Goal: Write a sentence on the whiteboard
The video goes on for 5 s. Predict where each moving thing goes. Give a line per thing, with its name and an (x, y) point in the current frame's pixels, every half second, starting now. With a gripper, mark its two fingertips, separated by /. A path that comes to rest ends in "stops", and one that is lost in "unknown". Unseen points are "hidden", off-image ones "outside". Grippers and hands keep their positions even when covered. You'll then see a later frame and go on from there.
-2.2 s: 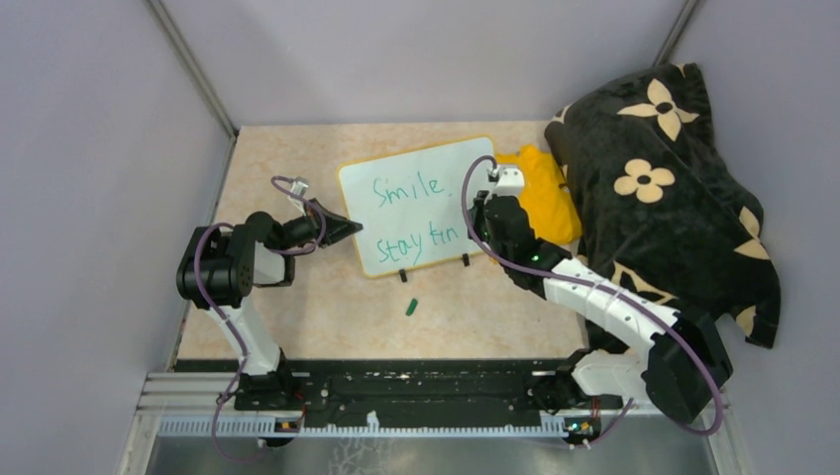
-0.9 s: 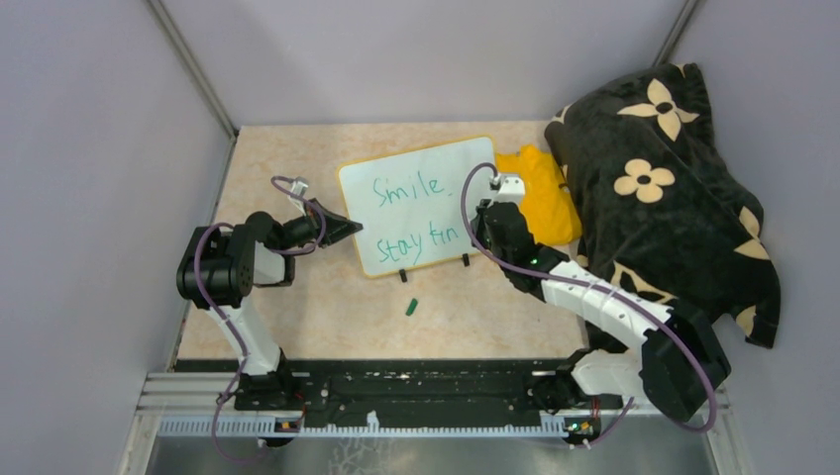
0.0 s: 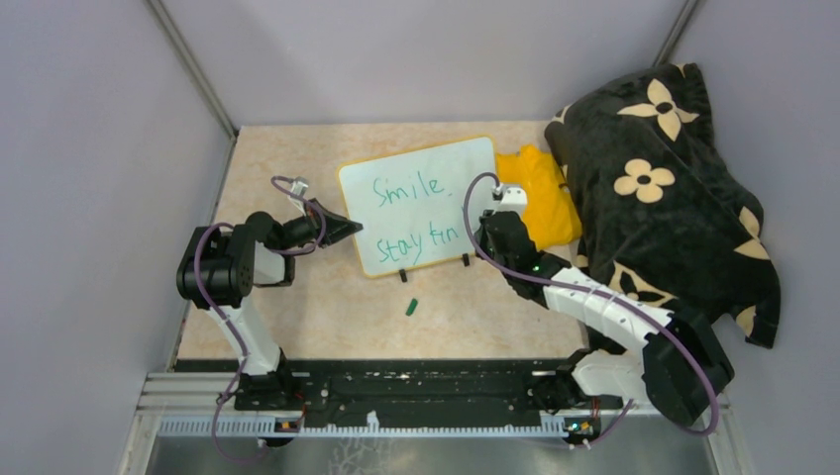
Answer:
white marker pen: (482, 234) (478, 231) (477, 231) (479, 235) (481, 236) (480, 228) (490, 226) (484, 234) (462, 234) (452, 230) (454, 227)
robot's right gripper: (478, 233)/(481, 233) (475, 229)/(478, 229) (471, 231)/(474, 231) (475, 237)/(478, 237) (481, 239)/(484, 239) (479, 229)/(482, 229) (483, 224)/(486, 225) (486, 231)/(489, 230) (452, 235)/(455, 235) (446, 228)/(449, 227) (448, 225)/(451, 225)

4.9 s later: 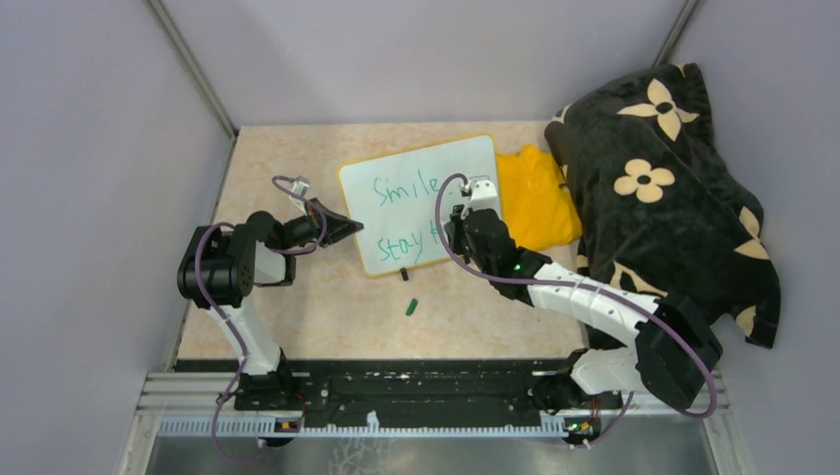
white marker pen: (454, 227) (454, 227) (455, 227) (456, 227) (465, 230) (480, 236) (494, 241) stops
robot's right gripper: (448, 225)/(451, 224) (450, 225)/(453, 225) (450, 225)/(453, 224) (449, 225)/(453, 225) (459, 217)/(462, 216) (498, 240)/(501, 240) (495, 241)/(498, 241) stops

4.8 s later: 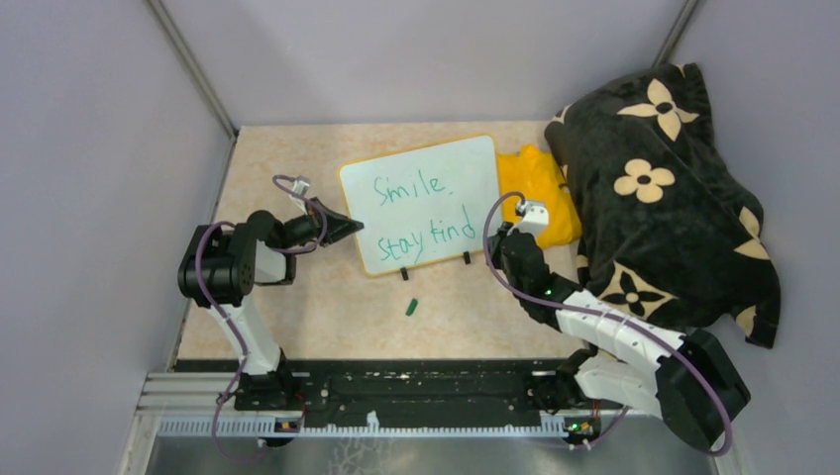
white marker pen: (494, 241) (494, 240) (496, 242) (500, 243) (503, 245) (503, 245) (501, 245) (500, 246) (502, 251) (509, 252) (512, 251)
robot's left gripper: (363, 223)/(363, 223) (363, 223)/(363, 223) (363, 223)/(363, 223) (363, 223)/(363, 223) (363, 223)/(364, 224) (360, 217)/(365, 231) (281, 193)/(309, 184) (315, 247)/(344, 241) (364, 295)/(400, 299) (401, 295)/(426, 304) (411, 305)/(429, 314)
robot's right gripper: (491, 238)/(494, 238) (490, 236)/(493, 237) (491, 237)/(494, 237) (492, 239)/(495, 239) (500, 238)/(503, 239) (501, 242)/(504, 242) (504, 238)/(507, 239) (497, 243)/(500, 243) (497, 246)/(500, 246) (507, 248)/(510, 248) (509, 248)/(512, 248)

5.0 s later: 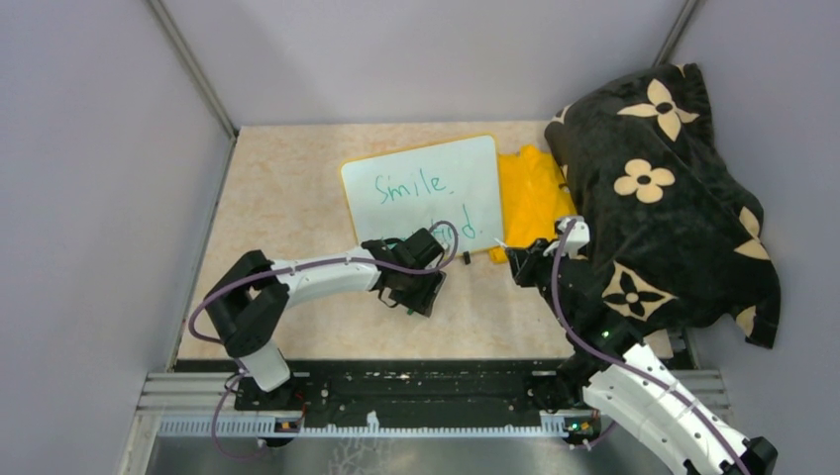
white marker pen: (512, 251) (513, 252) (513, 252) (513, 252) (512, 253) (508, 250) (471, 230) (441, 217) (429, 222) (413, 233) (400, 240)
green marker cap: (412, 307) (413, 307) (415, 307) (415, 307) (414, 305) (407, 275) (386, 218) (371, 198) (367, 200) stops
robot's left gripper: (411, 305)/(429, 313) (405, 300)/(423, 309) (411, 302)/(423, 309) (411, 302)/(420, 307) (415, 304)/(415, 304) (410, 287)/(410, 287) (382, 207)/(382, 207) (366, 190)/(366, 190) (366, 201)/(366, 201) stops
robot's right gripper: (509, 248)/(512, 248) (510, 249)/(513, 249) (511, 249)/(513, 249) (511, 249)/(513, 249) (510, 250)/(513, 250) (508, 249)/(511, 249) (475, 220)/(478, 219) (439, 219)/(443, 217) (441, 226)/(444, 224) (420, 244)/(423, 241) (405, 245)/(408, 242)

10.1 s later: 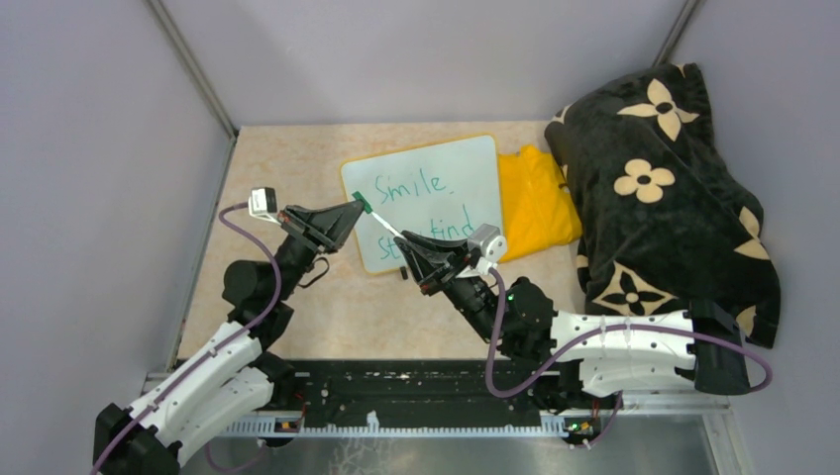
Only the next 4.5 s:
white marker pen: (394, 231) (394, 230) (395, 229) (397, 222) (398, 210) (400, 205) stops
green marker cap: (362, 202) (365, 202) (369, 201) (372, 194) (377, 183) (380, 176) stops
robot's left gripper: (362, 200)/(362, 200) (362, 200)/(362, 200) (369, 202)/(369, 202) (372, 194)/(372, 194) (379, 181)/(379, 181) (382, 177)/(382, 177) (385, 178)/(385, 178) (390, 176)/(390, 176) (395, 178)/(395, 178) (384, 186)/(382, 187)
robot's right gripper: (398, 234)/(401, 232) (398, 234)/(401, 232) (399, 233)/(402, 230) (399, 224)/(403, 222) (401, 211)/(404, 209) (401, 206)/(405, 204) (402, 205)/(406, 203) (406, 202)/(410, 200) (408, 201)/(412, 199) (397, 205)/(401, 203)

